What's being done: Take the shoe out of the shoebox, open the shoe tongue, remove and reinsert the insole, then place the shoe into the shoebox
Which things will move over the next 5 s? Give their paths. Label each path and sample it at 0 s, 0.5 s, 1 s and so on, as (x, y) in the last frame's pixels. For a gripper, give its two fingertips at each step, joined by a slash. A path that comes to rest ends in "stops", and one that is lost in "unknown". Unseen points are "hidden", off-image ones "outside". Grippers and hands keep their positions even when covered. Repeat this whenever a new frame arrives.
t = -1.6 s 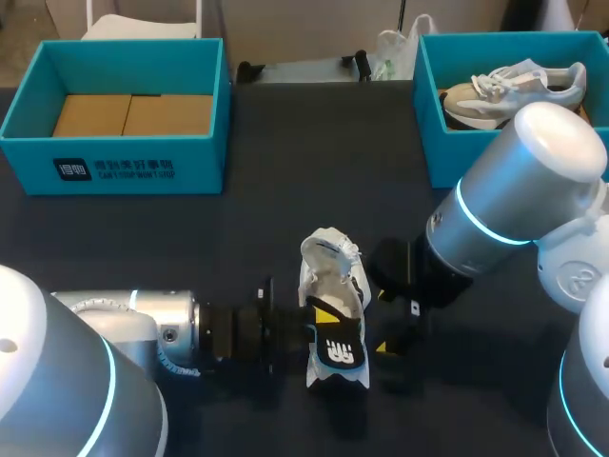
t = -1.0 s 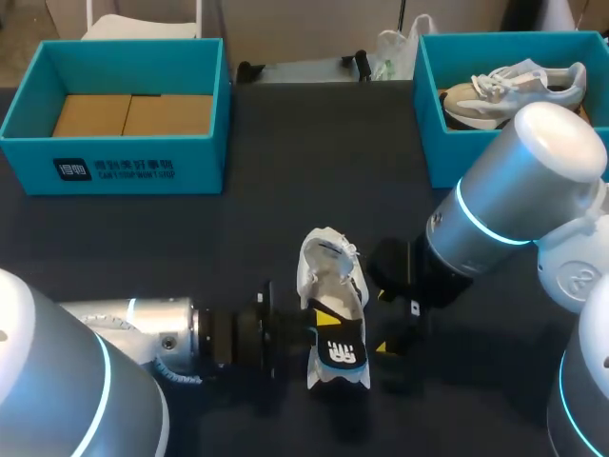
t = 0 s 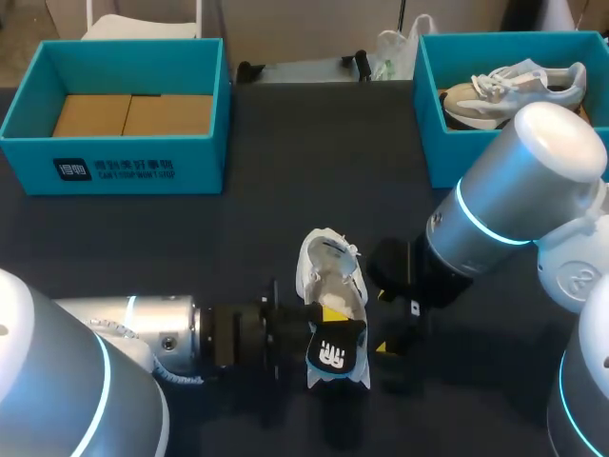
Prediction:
black insole with white logo: (336, 341) (336, 335) (337, 329) (341, 325) (340, 325) (340, 325) (341, 324) (338, 318) (340, 316) (339, 312) (338, 309)
robot's left gripper: (345, 322)/(345, 335) (349, 329)/(349, 333) (346, 320)/(346, 324) (350, 321)/(350, 324) (349, 316)/(349, 330) (351, 320)/(350, 331) (347, 329)/(347, 332) (344, 322)/(344, 325) (346, 321)/(346, 324) (356, 314)/(356, 325) (353, 317)/(352, 333)

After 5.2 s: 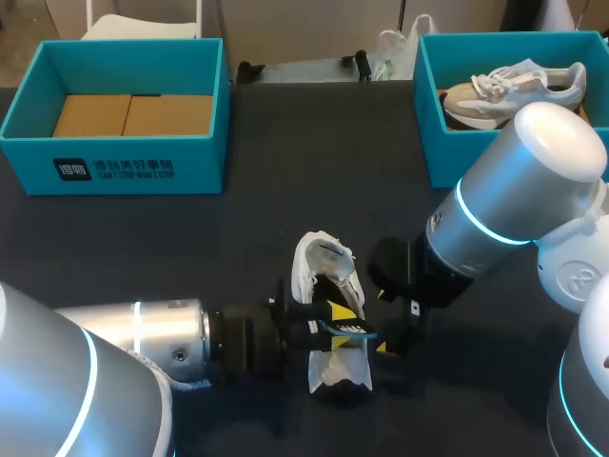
robot's left gripper: (353, 318)/(353, 333) (348, 329)/(348, 332) (350, 324)/(350, 327) (352, 315)/(352, 328) (351, 329)/(351, 332) (352, 323)/(352, 327) (356, 321)/(355, 329) (346, 325)/(346, 328) (353, 315)/(352, 331) (348, 317)/(347, 335) (340, 329)/(339, 332)

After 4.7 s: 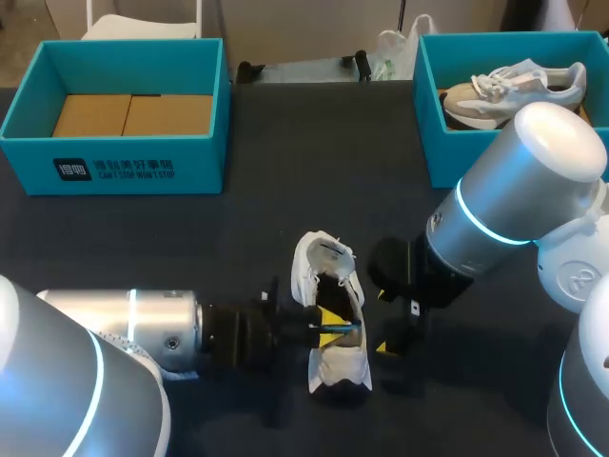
robot's left gripper: (342, 323)/(341, 334) (344, 328)/(344, 331) (346, 317)/(342, 338) (339, 317)/(333, 341) (322, 317)/(311, 341) (297, 300)/(282, 323) (294, 290)/(274, 309) (262, 288)/(260, 289) (269, 285)/(269, 285) (294, 288)/(293, 287) (305, 292)/(304, 292)
robot's right gripper: (384, 351)/(385, 304) (384, 351)/(385, 304) (384, 351)/(385, 304) (385, 341)/(386, 293) (429, 324)/(427, 276) (462, 320)/(458, 272) (498, 315)/(491, 268) (509, 319)/(501, 270) stops

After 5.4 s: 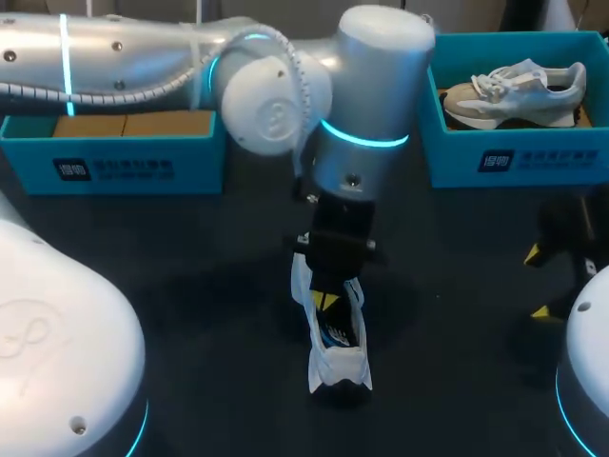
robot's left gripper: (321, 305)/(320, 304) (325, 323)/(324, 323) (323, 331)/(322, 330) (329, 346)/(328, 346) (327, 336)/(326, 335) (321, 350)/(320, 350) (339, 348)/(338, 348) (337, 367)/(336, 367) (338, 354)/(337, 354) (329, 363)/(329, 363) (342, 353)/(341, 353)

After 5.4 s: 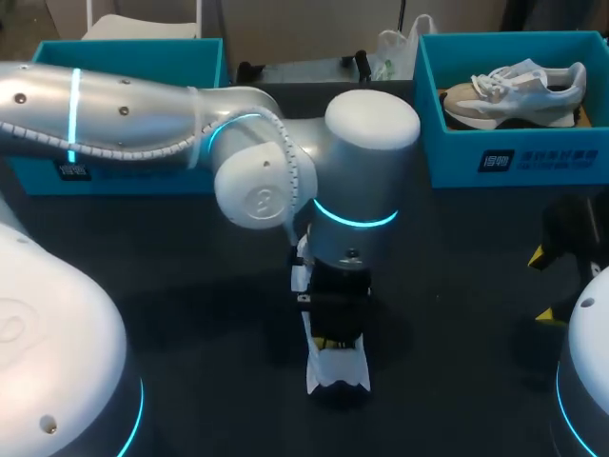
robot's left gripper: (323, 346)/(322, 346) (337, 352)/(336, 352) (341, 334)/(340, 335) (349, 328)/(323, 330) (360, 319)/(307, 327) (357, 302)/(303, 309) (354, 272)/(300, 277) (342, 232)/(298, 237) (343, 244)/(321, 246) (339, 287)/(318, 288) (340, 285)/(319, 287)

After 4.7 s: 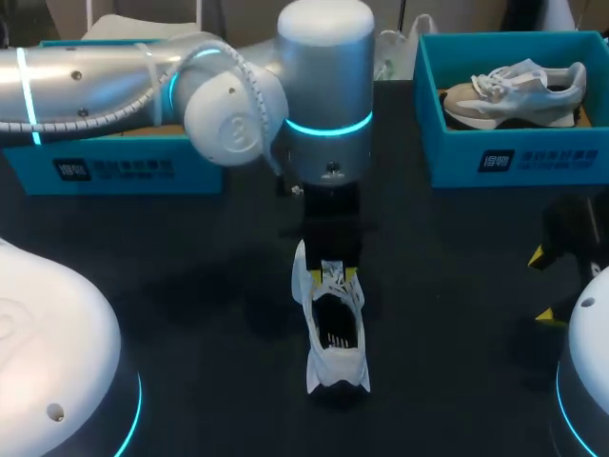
robot's left gripper: (343, 280)/(322, 282) (344, 304)/(324, 305) (337, 286)/(311, 290) (344, 276)/(288, 291) (343, 290)/(297, 318) (352, 315)/(322, 357) (352, 323)/(338, 375) (340, 337)/(336, 392) (337, 342)/(337, 395) (345, 358)/(348, 409) (343, 372)/(346, 404)

